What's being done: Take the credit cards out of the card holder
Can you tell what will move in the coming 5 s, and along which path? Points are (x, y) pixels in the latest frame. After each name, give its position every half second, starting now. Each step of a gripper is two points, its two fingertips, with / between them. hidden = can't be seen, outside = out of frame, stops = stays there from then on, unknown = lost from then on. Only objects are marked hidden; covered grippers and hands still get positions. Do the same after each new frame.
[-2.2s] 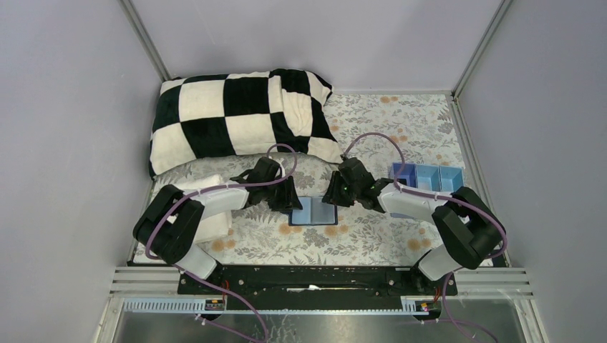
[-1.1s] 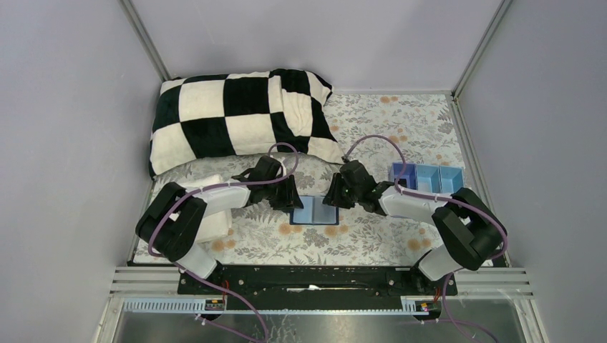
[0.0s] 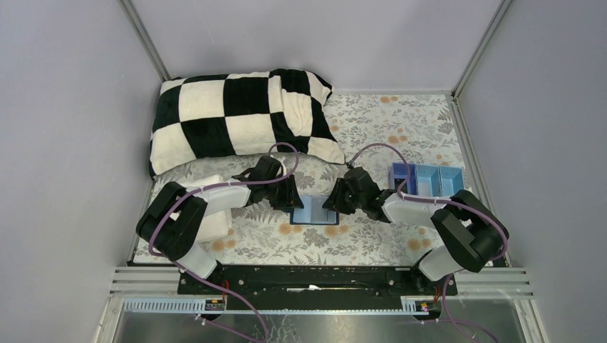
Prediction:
robot's left gripper: (295, 209)/(303, 207) (295, 208)/(303, 207) (295, 209)/(304, 207) (294, 210)/(304, 208) (290, 204)/(302, 203) (286, 201)/(298, 200) (281, 198)/(293, 197) (291, 202)/(295, 201) (293, 208)/(296, 207) stops
robot's right gripper: (323, 205)/(329, 207) (321, 206)/(327, 207) (321, 206)/(326, 207) (314, 206)/(319, 206) (310, 205)/(314, 206) (304, 206)/(309, 207) (303, 209)/(308, 209) (310, 209)/(314, 209) stops

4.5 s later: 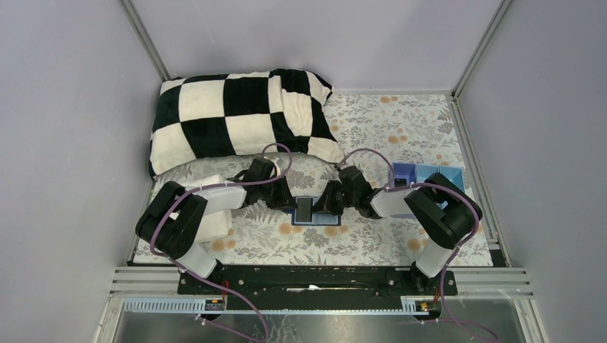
black credit card: (303, 210) (307, 209) (313, 209) (317, 208) (325, 206) (334, 199) (345, 196) (360, 190) (381, 171) hidden (402, 193)
robot's left gripper: (295, 208)/(298, 207) (295, 208)/(297, 207) (294, 207)/(296, 207) (296, 210)/(303, 210) (295, 211)/(304, 210) (295, 205)/(304, 205) (295, 207)/(303, 207) (295, 207)/(303, 207) (299, 194)/(308, 195) stops
robot's right gripper: (311, 210)/(312, 210) (314, 210)/(314, 210) (321, 210)/(321, 210) (324, 209)/(324, 209) (331, 206)/(331, 206) (338, 198)/(338, 198) (347, 185)/(347, 185) (360, 187)/(360, 187) (398, 163)/(398, 163) (407, 172)/(407, 172) (409, 184)/(409, 184)

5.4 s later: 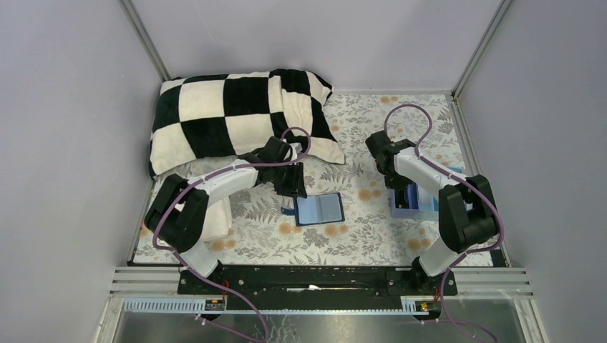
blue card holder: (320, 209) (320, 209) (320, 209) (320, 209) (318, 209) (316, 208) (315, 208) (311, 207) stops
robot's left gripper: (298, 196)/(307, 196) (298, 196)/(306, 196) (307, 207)/(314, 207) (307, 208)/(313, 207) (304, 208)/(310, 207) (304, 207)/(310, 207) (304, 207)/(310, 207) (296, 204)/(302, 203) (289, 201)/(296, 200) stops
robot's right gripper: (406, 187)/(406, 187) (399, 183)/(410, 181) (353, 178)/(368, 178) (337, 202)/(343, 203) (332, 205)/(337, 206) (331, 204)/(335, 205) (330, 205)/(335, 207) (328, 206)/(333, 207) (325, 201)/(330, 203) stops

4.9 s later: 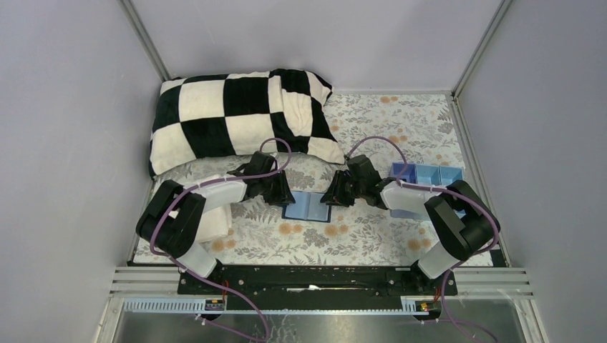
robot's left gripper: (290, 203)/(295, 202) (290, 203)/(296, 201) (291, 203)/(296, 201) (291, 203)/(296, 201) (291, 202)/(296, 201) (284, 199)/(291, 198) (287, 191)/(295, 190) (289, 195)/(297, 194) (288, 197)/(298, 194) (286, 198)/(297, 196) (281, 196)/(293, 193)
robot's right gripper: (321, 200)/(326, 202) (320, 203)/(324, 204) (312, 202)/(316, 203) (304, 198)/(310, 199) (300, 198)/(308, 199) (303, 199)/(313, 201) (309, 200)/(311, 200) (305, 199)/(312, 200) (300, 197)/(303, 197) (299, 196)/(303, 197) (304, 197)/(308, 197)

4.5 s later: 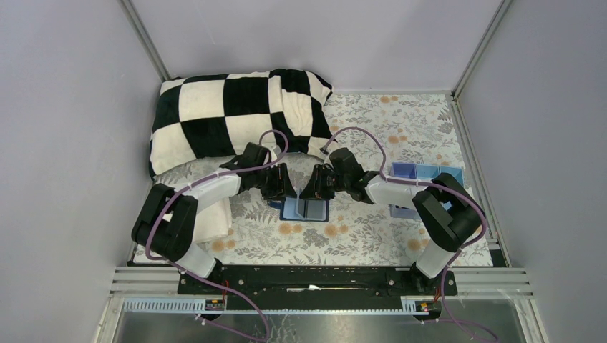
black credit card: (301, 204) (297, 204) (296, 205) (296, 205) (298, 205) (306, 203) (317, 202) (348, 176) hidden hidden (401, 194)
robot's right gripper: (300, 197)/(303, 197) (304, 197)/(308, 198) (304, 202)/(308, 202) (302, 202)/(309, 204) (303, 204)/(305, 205) (309, 204)/(309, 204) (323, 199)/(323, 199) (350, 170)/(350, 170) (399, 164)/(399, 164) (409, 177)/(409, 177) (400, 185)/(406, 185)

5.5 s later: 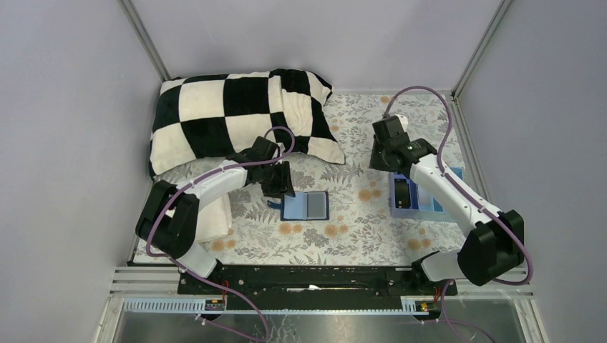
robot's left gripper: (285, 197)/(295, 195) (301, 197)/(310, 194) (302, 206)/(311, 203) (302, 206)/(310, 203) (302, 206)/(310, 203) (302, 206)/(310, 204) (297, 199)/(307, 196) (282, 206)/(291, 203) stops
robot's right gripper: (372, 163)/(381, 164) (329, 198)/(336, 200) (319, 198)/(324, 200) (319, 200)/(324, 203) (317, 201)/(321, 203) (313, 198)/(317, 200) (312, 199)/(316, 200) (316, 202)/(322, 205) (314, 203)/(319, 205) stops

